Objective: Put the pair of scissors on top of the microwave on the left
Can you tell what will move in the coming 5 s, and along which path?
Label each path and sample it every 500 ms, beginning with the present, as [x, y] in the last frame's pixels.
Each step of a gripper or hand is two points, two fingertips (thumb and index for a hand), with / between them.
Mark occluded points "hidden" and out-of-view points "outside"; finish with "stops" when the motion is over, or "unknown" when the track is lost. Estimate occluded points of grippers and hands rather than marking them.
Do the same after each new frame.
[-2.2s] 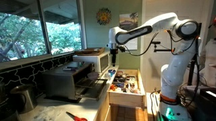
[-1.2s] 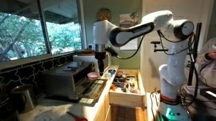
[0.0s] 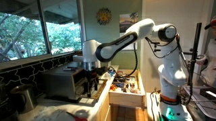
human hand: [202, 58]/[197, 61] [201, 60]/[197, 62] [201, 61]/[197, 63] [201, 62]/[197, 64] [204, 62]/[200, 64] [206, 62]/[201, 64] [204, 61]/[200, 63] [201, 59]/[197, 61] stops
gripper: [96, 90]/[90, 96] [95, 93]/[88, 100] [90, 100]/[80, 108] [86, 108]/[76, 117] [83, 110]/[73, 119] [83, 112]/[75, 119] [80, 118]/outside [76, 115]/outside [77, 114]/outside [77, 113]/outside [79, 113]/outside

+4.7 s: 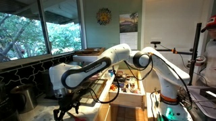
red-handled scissors: [77, 118] [77, 118] [76, 119] [72, 117] [63, 112] [53, 102] [46, 84] [46, 69] [50, 62] [55, 61] [60, 62]
human hand: [200, 59]/[196, 62] [201, 60]/[197, 62] [202, 59]/[198, 61] [203, 53]/[198, 56] [201, 43]/[197, 46] [194, 40]/[190, 42] [187, 37]/[183, 39] [196, 47]/[192, 50] [201, 57]/[197, 59] [198, 58]/[194, 60] [193, 57]/[190, 59]
gripper: [77, 113]/outside [80, 113]/outside [77, 117]/[72, 120] [75, 116]/[73, 118] [61, 105]/[58, 107] [56, 97]/[52, 97] [51, 81]/[47, 80] [55, 66]/[52, 64] [57, 63]/[54, 61] [63, 56]/[62, 55] [68, 60]/[66, 59]

